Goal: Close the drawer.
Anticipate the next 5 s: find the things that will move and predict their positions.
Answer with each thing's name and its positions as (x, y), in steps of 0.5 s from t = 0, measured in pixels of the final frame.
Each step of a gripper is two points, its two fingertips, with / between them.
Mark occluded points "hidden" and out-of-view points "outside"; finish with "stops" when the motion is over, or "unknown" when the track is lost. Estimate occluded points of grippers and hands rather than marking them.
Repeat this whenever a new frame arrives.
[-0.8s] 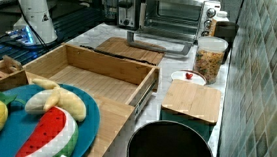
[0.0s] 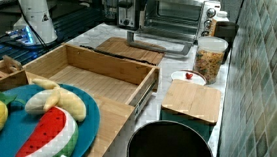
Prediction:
wooden drawer with black handle: (94, 78) (94, 78) (94, 78) (94, 78) (94, 78) (93, 80) (90, 82) (84, 88) (66, 104) (51, 119) (48, 122)
black robot gripper: outside outside (131, 41)/(134, 41) (128, 49)/(131, 50) (124, 55)/(127, 56) (121, 58)/(124, 59) (117, 60)/(120, 61) (110, 65)/(114, 66) (96, 77)/(100, 78) (83, 88)/(87, 89) (80, 90)/(84, 92)

